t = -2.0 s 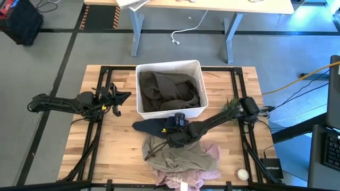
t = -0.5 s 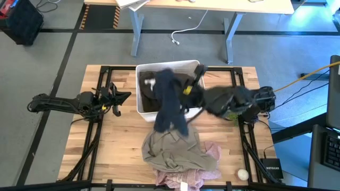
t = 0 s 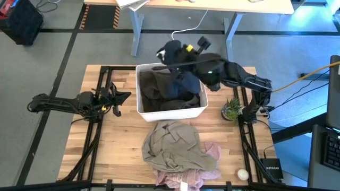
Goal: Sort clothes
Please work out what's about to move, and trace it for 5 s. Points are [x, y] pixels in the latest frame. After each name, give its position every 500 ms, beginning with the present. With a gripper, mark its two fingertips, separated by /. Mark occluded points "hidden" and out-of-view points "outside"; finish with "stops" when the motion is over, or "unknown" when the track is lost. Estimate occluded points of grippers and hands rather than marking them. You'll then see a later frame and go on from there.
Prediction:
navy blue garment: [180, 73] [176, 84] [178, 81] stops
beige garment: [175, 149] [175, 149] [175, 149] [175, 149] [174, 146] [172, 144] [170, 141] [166, 135] [160, 110] [160, 83] [166, 84]
right gripper: [167, 54]/[166, 56] [169, 80]/[168, 83] [177, 130]/[177, 142] [172, 153]/[177, 165] [175, 153]/[176, 155] [173, 149]/[174, 151] [172, 144]/[173, 147] [169, 136]/[170, 139] [167, 111]/[167, 114] [166, 84]/[166, 87] [161, 87]/[161, 90]

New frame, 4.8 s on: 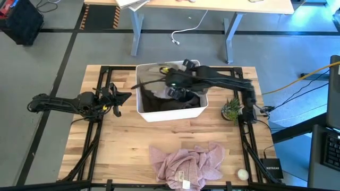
beige garment: [165, 81] [166, 87] stops
pink towel: [188, 166] [188, 166] [188, 166] [188, 166] [188, 166] [188, 166] [188, 166] [187, 165] [184, 147] [183, 143] [184, 142]
right gripper: [164, 81]/[164, 83] [159, 93]/[158, 97] [162, 93]/[161, 104] [169, 107]/[169, 118] [174, 129]/[175, 137] [179, 153]/[180, 156] [180, 144]/[181, 152] [186, 166]/[188, 171] [181, 142]/[182, 145] [180, 141]/[182, 151] [178, 144]/[180, 156]

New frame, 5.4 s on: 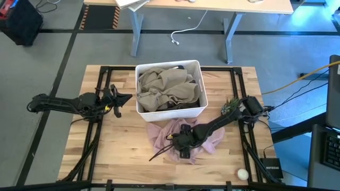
pink towel: [184, 140] [183, 140] [169, 139] [166, 113] [162, 88] [161, 82] [165, 86] stops
left gripper: [132, 95]/[132, 96] [133, 95]/[133, 96] [133, 95]/[133, 96] [133, 95]/[133, 96] [133, 95]/[133, 96] [132, 94]/[132, 96] [133, 96]/[133, 98] [133, 98]/[133, 100] [133, 101]/[133, 102] [133, 103]/[133, 104] [130, 109]/[130, 110]
right gripper: [178, 133]/[179, 145] [177, 137]/[177, 140] [172, 134]/[173, 137] [171, 107]/[171, 110] [170, 80]/[169, 83] [166, 76]/[164, 80] [169, 76]/[166, 84] [188, 80]/[184, 91] [205, 93]/[204, 99] [212, 102]/[212, 104] [213, 107]/[214, 109]

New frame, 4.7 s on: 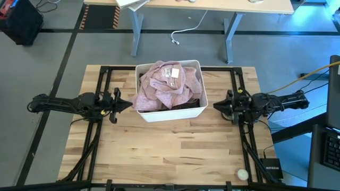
left gripper: [133, 103]/[133, 105] [129, 110]/[129, 111] [128, 112]/[128, 114] [130, 113]/[130, 114] stops
right gripper: [213, 105]/[213, 106] [213, 108]/[214, 110] [213, 111]/[213, 114] [211, 111]/[212, 114] [211, 110]/[211, 113] stops

